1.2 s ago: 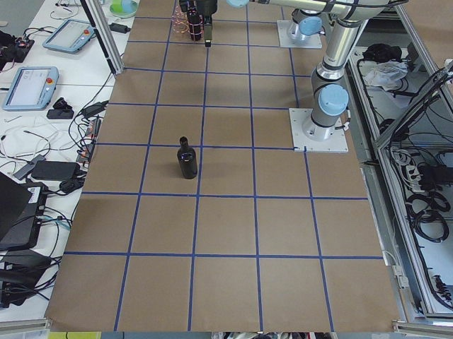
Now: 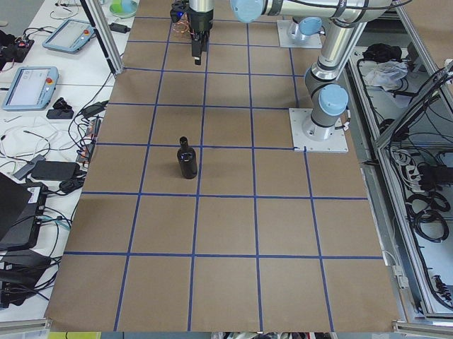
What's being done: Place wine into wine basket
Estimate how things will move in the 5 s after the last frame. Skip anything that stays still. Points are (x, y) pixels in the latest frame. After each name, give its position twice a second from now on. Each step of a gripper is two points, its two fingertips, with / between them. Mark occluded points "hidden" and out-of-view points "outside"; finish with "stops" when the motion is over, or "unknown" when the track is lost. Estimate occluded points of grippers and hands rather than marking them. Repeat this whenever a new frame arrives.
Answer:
dark wine bottle: (187, 160) (187, 160) (187, 160) (187, 160) (187, 160) (187, 160) (187, 159) (187, 158) (193, 145) (203, 120) (213, 96)
robot's left gripper: (198, 66)/(204, 53) (197, 118)/(203, 99) (188, 145)/(197, 126) (180, 148)/(189, 130) (179, 147)/(187, 130) (179, 151)/(187, 134) (181, 151)/(187, 137) (182, 149)/(186, 140) (183, 144)/(186, 137) (190, 114)/(191, 107) (204, 76)/(203, 70)

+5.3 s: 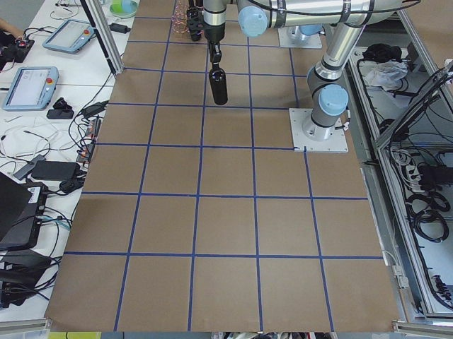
dark wine bottle: (218, 83) (225, 79) (232, 74) (236, 73) (239, 75) (241, 75) stops
robot's left gripper: (215, 67)/(213, 62) (230, 54)/(227, 50) (234, 55)/(230, 51) (237, 59)/(233, 56) (239, 60)/(235, 57) (240, 60)/(235, 57) (241, 61)/(236, 58) (242, 61)/(236, 57) (238, 57)/(230, 51) (222, 55)/(216, 45) (213, 78)/(213, 64)

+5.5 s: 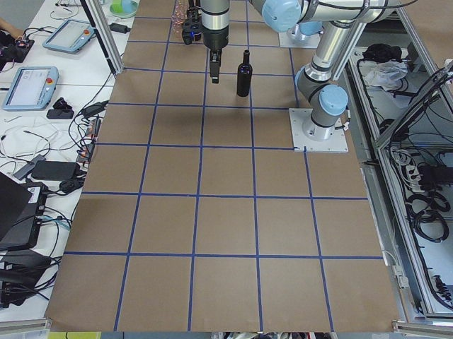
robot's right gripper: outside outside (222, 11)/(220, 0) (229, 23)/(227, 13) (232, 44)/(233, 33) (235, 58)/(236, 46) (238, 62)/(240, 50) (239, 63)/(242, 51) (240, 63)/(242, 52) (241, 64)/(243, 55) (242, 63)/(243, 57)

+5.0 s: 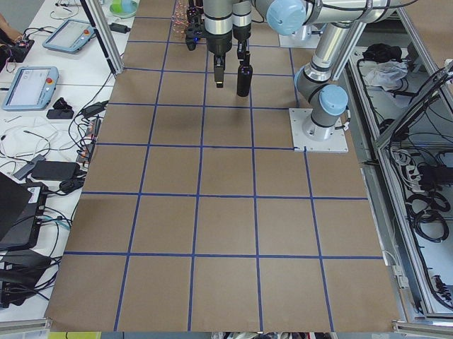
robot's left gripper: (220, 87)/(221, 71) (220, 87)/(221, 71) (220, 87)/(221, 71) (220, 87)/(221, 71) (221, 87)/(222, 71) (220, 87)/(221, 71) (218, 80)/(220, 64) (218, 51)/(218, 36) (214, 37)/(216, 24) (211, 38)/(214, 25) (210, 43)/(212, 28)
robot's right gripper: (242, 63)/(243, 57) (243, 64)/(245, 58) (243, 65)/(246, 56) (246, 65)/(247, 60) (244, 64)/(245, 60) (232, 46)/(233, 43) (218, 7)/(218, 4) outside outside outside outside

